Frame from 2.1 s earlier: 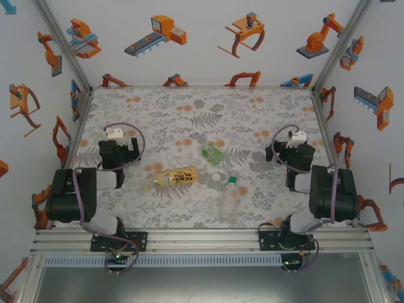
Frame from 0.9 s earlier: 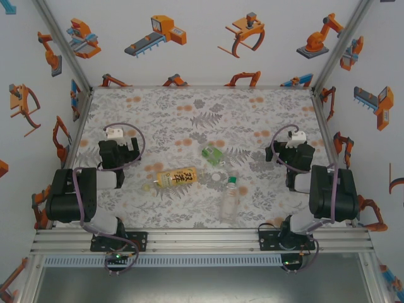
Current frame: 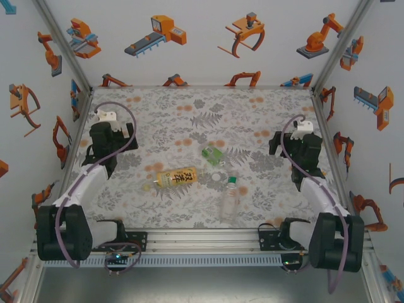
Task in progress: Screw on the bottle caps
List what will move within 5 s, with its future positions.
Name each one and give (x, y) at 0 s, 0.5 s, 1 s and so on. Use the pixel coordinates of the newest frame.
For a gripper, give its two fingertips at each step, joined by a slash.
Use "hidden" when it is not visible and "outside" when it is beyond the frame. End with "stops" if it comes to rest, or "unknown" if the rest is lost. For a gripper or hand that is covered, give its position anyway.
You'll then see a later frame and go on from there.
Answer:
clear bottle with green label: (230, 200) (230, 200) (230, 200) (230, 200) (230, 200) (230, 199) (234, 189) (227, 172) (211, 156) (209, 145) (208, 144)
robot's left gripper: (111, 131)/(134, 129) (124, 143)/(146, 140) (124, 146)/(146, 143) (124, 144)/(146, 142) (124, 145)/(146, 142) (127, 147)/(148, 145) (132, 143)/(153, 142) (170, 135)/(184, 141) (192, 138)/(195, 162) (214, 137)/(214, 164) (219, 143)/(218, 160)
robot's right gripper: (274, 133)/(294, 134) (255, 150)/(271, 154) (241, 163)/(258, 168) (230, 173)/(247, 177) (222, 177)/(239, 180) (225, 182)/(237, 185) (229, 171)/(241, 174) (213, 146)/(224, 144) (207, 137)/(211, 128) (214, 131)/(214, 119) (213, 134)/(213, 122)

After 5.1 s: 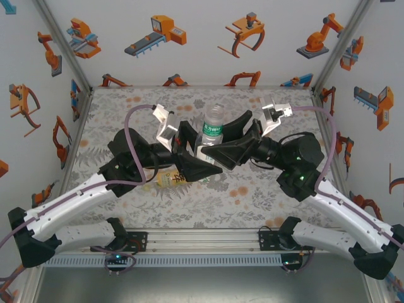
clear bottle with green label: (208, 145) (198, 146) (173, 151) (164, 156) (158, 157) (156, 157) (152, 157) (151, 157) (155, 156) (159, 153) (158, 152)
robot's left gripper: (219, 143)/(218, 160) (208, 144)/(210, 159) (177, 145)/(183, 160) (167, 150)/(173, 164) (165, 152)/(172, 165) (161, 153)/(167, 165) (156, 151)/(163, 164) (155, 150)/(162, 162) (162, 151)/(170, 162) (164, 148)/(172, 159) (163, 147)/(171, 157)
robot's right gripper: (214, 134)/(214, 122) (216, 137)/(219, 125) (212, 130)/(222, 128) (203, 155)/(211, 155) (213, 161)/(223, 161) (211, 169)/(223, 169) (211, 170)/(222, 169) (211, 169)/(220, 168) (211, 179)/(220, 178) (214, 189)/(225, 188) (213, 184)/(224, 183)

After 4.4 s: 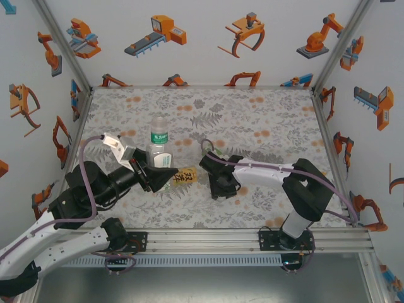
clear bottle with green label: (160, 153) (159, 152) (158, 151) (158, 151) (157, 151) (155, 150) (152, 151) stops
robot's left gripper: (164, 149)/(172, 160) (163, 147)/(171, 158) (162, 147)/(171, 157) (162, 146)/(170, 156) (161, 146)/(170, 156) (161, 146)/(169, 156) (156, 146)/(164, 156) (152, 147)/(160, 157) (149, 148)/(157, 158) (155, 148)/(163, 157) (155, 148)/(163, 157)
robot's right gripper: (215, 189)/(225, 188) (214, 186)/(226, 185) (213, 184)/(224, 183) (213, 186)/(224, 185) (216, 188)/(223, 187) (208, 186)/(211, 186) (211, 183)/(217, 185) (208, 177)/(218, 179) (207, 183)/(218, 182) stops

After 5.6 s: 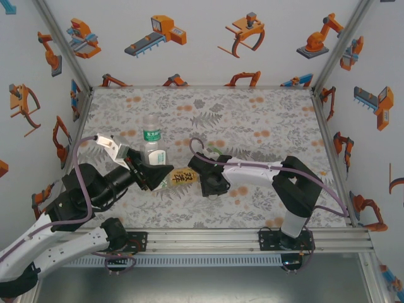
clear bottle with green label: (154, 152) (155, 152) (162, 152) (179, 153) (187, 168) (183, 185) (184, 187) stops
translucent bottle cap: (212, 195) (212, 195) hidden hidden hidden (223, 177) (219, 181) (216, 183) (215, 184) stops
robot's left gripper: (158, 147)/(167, 156) (158, 147)/(167, 156) (164, 147)/(172, 156) (181, 150)/(189, 160) (191, 166)/(195, 181) (186, 183)/(184, 200) (187, 187)/(185, 203) stops
robot's right gripper: (206, 185)/(216, 184) (207, 186)/(216, 185) (207, 181)/(216, 180) (214, 169)/(223, 169) (216, 162)/(224, 157) (219, 176)/(222, 164) (215, 184)/(214, 170) (212, 186)/(210, 172) stops

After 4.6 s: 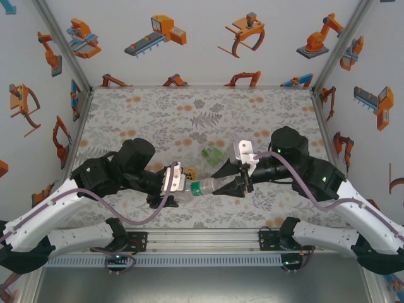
translucent bottle cap: (214, 184) (212, 182) (209, 180) (209, 178) (210, 176) (210, 176) (211, 177) (211, 177) stops
robot's left gripper: (188, 187)/(185, 204) (189, 189)/(186, 205) (187, 184)/(185, 201) (183, 180)/(183, 195) (189, 178)/(188, 194) (190, 178)/(189, 194) (189, 180)/(188, 197) (188, 182)/(186, 199) (188, 182)/(187, 198) (188, 181)/(187, 198) (186, 179)/(186, 195)
robot's right gripper: (211, 187)/(210, 173) (211, 188)/(210, 175) (206, 173)/(209, 164) (210, 160)/(215, 166) (212, 156)/(220, 165) (221, 152)/(231, 151) (217, 177)/(219, 159) (210, 186)/(208, 166) (208, 184)/(205, 166) (206, 182)/(204, 168) (202, 163)/(207, 158)

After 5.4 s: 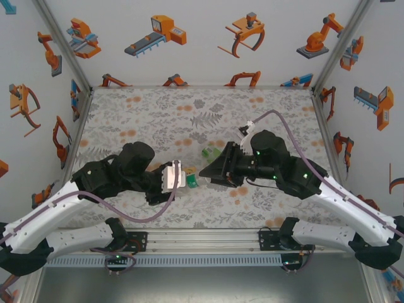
clear bottle with green label: (181, 184) (185, 182) (187, 183) (187, 184) (185, 185) (184, 185) (184, 184) (185, 180) stops
translucent bottle cap: (205, 176) (210, 176) (211, 176) (211, 177) (210, 177) (209, 177) (210, 176) (209, 170) stops
robot's left gripper: (183, 181)/(183, 197) (189, 178)/(189, 194) (191, 179)/(190, 195) (191, 181)/(190, 197) (190, 181)/(189, 198) (190, 181)/(188, 198) (190, 181)/(189, 197) (189, 175)/(189, 191) stops
robot's right gripper: (206, 161)/(211, 166) (207, 149)/(217, 155) (212, 144)/(224, 135) (211, 164)/(214, 148) (209, 184)/(206, 164) (207, 181)/(204, 162) (207, 179)/(206, 164) (209, 157)/(214, 153) (211, 154)/(218, 158) stops

